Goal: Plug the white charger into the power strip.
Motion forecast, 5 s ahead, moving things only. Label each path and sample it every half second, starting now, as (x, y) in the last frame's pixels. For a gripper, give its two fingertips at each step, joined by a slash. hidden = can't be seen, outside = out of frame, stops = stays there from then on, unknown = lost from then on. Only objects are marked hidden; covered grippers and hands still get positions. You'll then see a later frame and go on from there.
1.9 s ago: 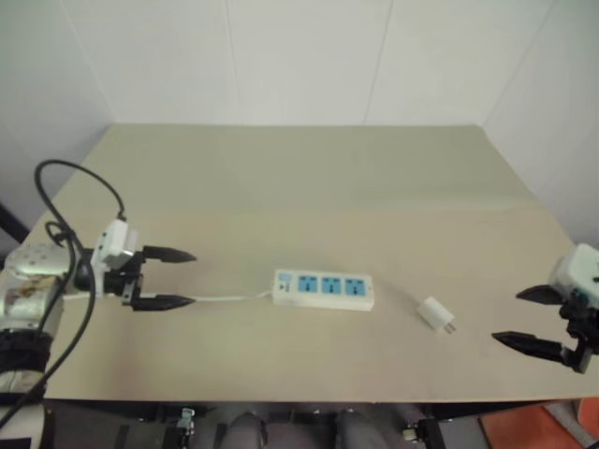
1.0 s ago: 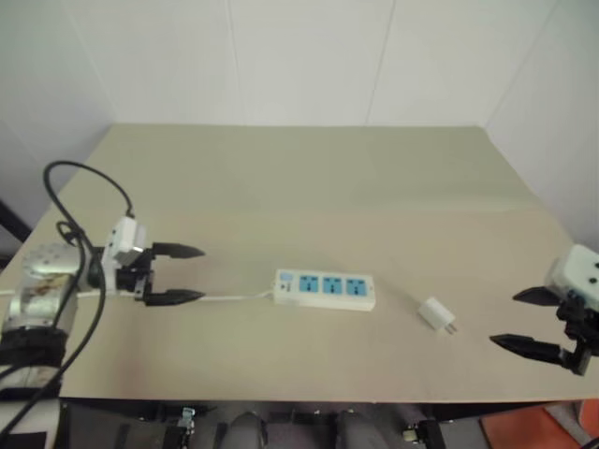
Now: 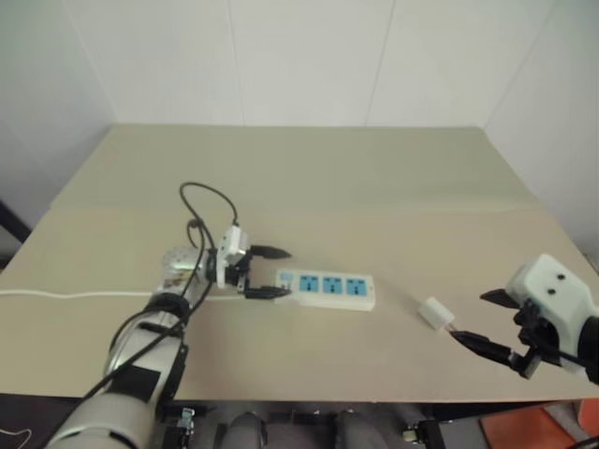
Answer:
white charger: (436, 314) (439, 316) (439, 316) (439, 316) (442, 319) (445, 321) (447, 322) (447, 322) (421, 302) (377, 268) (336, 239)
white power strip with blue sockets: (324, 290) (327, 290) (328, 289) (328, 287) (333, 292) (338, 296) (341, 297) (342, 297) (340, 297) (336, 296) (333, 296)
left gripper: (291, 255)/(291, 292) (292, 268)/(292, 305) (294, 269)/(295, 303) (296, 269)/(299, 301) (300, 273)/(302, 306) (305, 276)/(306, 309) (308, 277)/(309, 310) (308, 277)/(309, 311) (306, 276)/(307, 310) (302, 276)/(304, 309) (299, 275)/(302, 309)
right gripper: (480, 297)/(448, 331) (481, 286)/(449, 320) (476, 285)/(446, 319) (472, 283)/(442, 319) (455, 284)/(429, 312) (441, 296)/(419, 316) (442, 299)/(419, 318) (442, 304)/(421, 322) (413, 287)/(400, 301) (369, 253)/(360, 268) (328, 224)/(322, 239)

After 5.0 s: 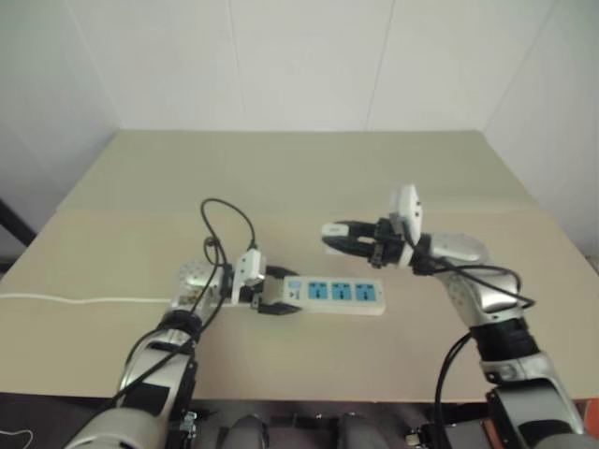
white charger: (336, 239) (322, 255) (308, 270) (307, 275) (305, 277) (300, 279) (298, 280) (296, 281) (296, 283) (300, 283) (303, 283)
white power strip with blue sockets: (333, 296) (328, 296) (322, 296) (322, 296) (320, 296) (317, 297) (315, 297) (313, 299) (313, 300) stops
left gripper: (299, 275)/(302, 309) (294, 276)/(297, 310) (288, 277)/(291, 311) (289, 278)/(292, 311) (287, 278)/(290, 311) (283, 279)/(287, 311) (281, 279)/(285, 312) (280, 281)/(283, 314) stops
right gripper: (328, 224)/(322, 239) (315, 240)/(309, 254) (302, 256)/(296, 269) (302, 261)/(295, 275) (299, 263)/(293, 278) (295, 265)/(289, 281) (293, 266)/(287, 283) (290, 268)/(285, 284) (292, 267)/(286, 288) (298, 263)/(291, 294) (305, 261)/(299, 295)

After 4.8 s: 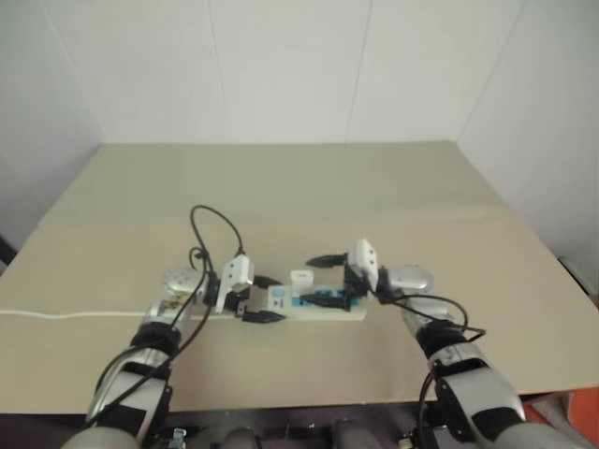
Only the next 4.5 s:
left gripper: (283, 283)/(286, 317) (285, 282)/(287, 317) (287, 281)/(288, 316) (287, 281)/(288, 316) (286, 281)/(288, 316) (285, 281)/(287, 315) (285, 281)/(287, 315) (285, 281)/(288, 315) (242, 278)/(243, 316) (187, 276)/(185, 318)
right gripper: (305, 263)/(299, 297) (305, 258)/(299, 292) (305, 253)/(300, 286) (304, 257)/(300, 286) (303, 264)/(299, 287) (302, 270)/(297, 288) (301, 271)/(298, 294) (299, 269)/(299, 304) (355, 269)/(354, 307) (423, 268)/(422, 311)

